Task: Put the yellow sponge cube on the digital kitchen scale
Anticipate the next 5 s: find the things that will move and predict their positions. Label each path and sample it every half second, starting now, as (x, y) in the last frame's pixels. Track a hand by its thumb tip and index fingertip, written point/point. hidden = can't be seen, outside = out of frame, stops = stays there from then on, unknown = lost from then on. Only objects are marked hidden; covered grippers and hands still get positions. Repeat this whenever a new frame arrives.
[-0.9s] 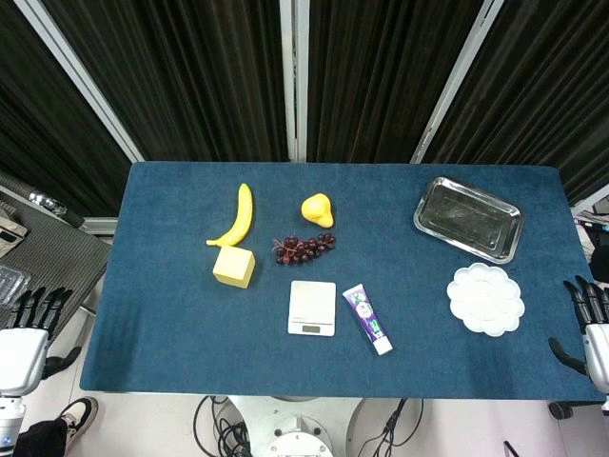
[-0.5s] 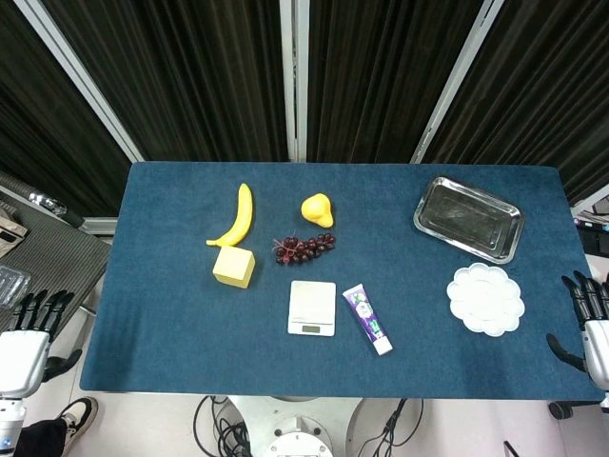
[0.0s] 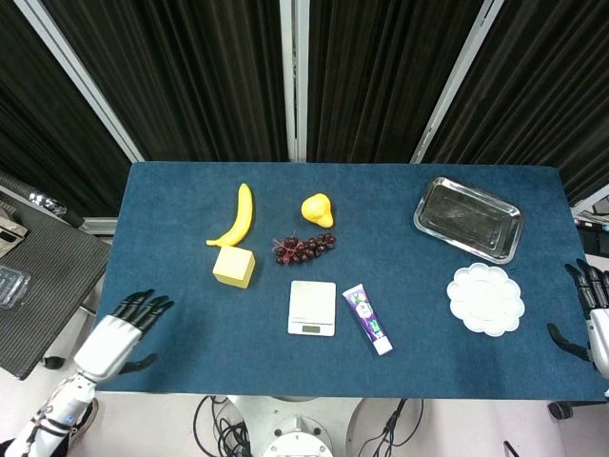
yellow sponge cube: (234, 267) (234, 267) (234, 267) (234, 267) (234, 267) (234, 267) (234, 267) (234, 267) (234, 267) (235, 269) (271, 279)
left robot hand: (156, 356)/(173, 303) (231, 373)/(261, 328) (261, 366)/(288, 324) (272, 362)/(297, 322) (273, 365)/(300, 325) (275, 366)/(301, 328) (263, 342)/(286, 298) (235, 308)/(250, 258) (230, 290)/(240, 243) (235, 286)/(248, 251) (267, 297)/(279, 256)
right robot hand: (549, 325)/(566, 266) (562, 317)/(585, 259) (571, 313)/(597, 256) (575, 311)/(602, 255) stops

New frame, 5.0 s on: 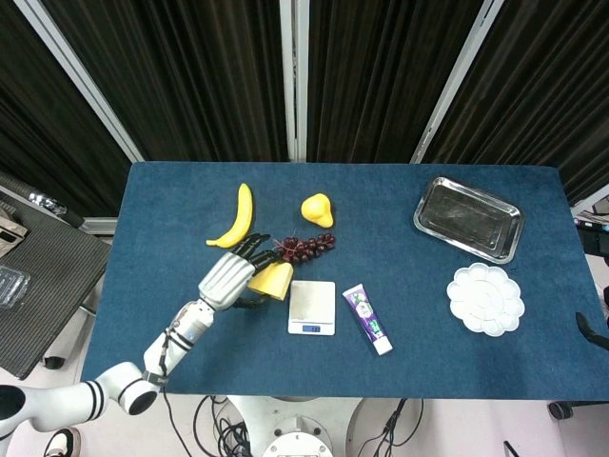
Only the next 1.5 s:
yellow sponge cube: (271, 279) (309, 300) (311, 296) (312, 294)
left robot hand: (267, 297)/(279, 256) (307, 317)/(324, 284) (306, 310)/(323, 269) (263, 298)/(277, 252)

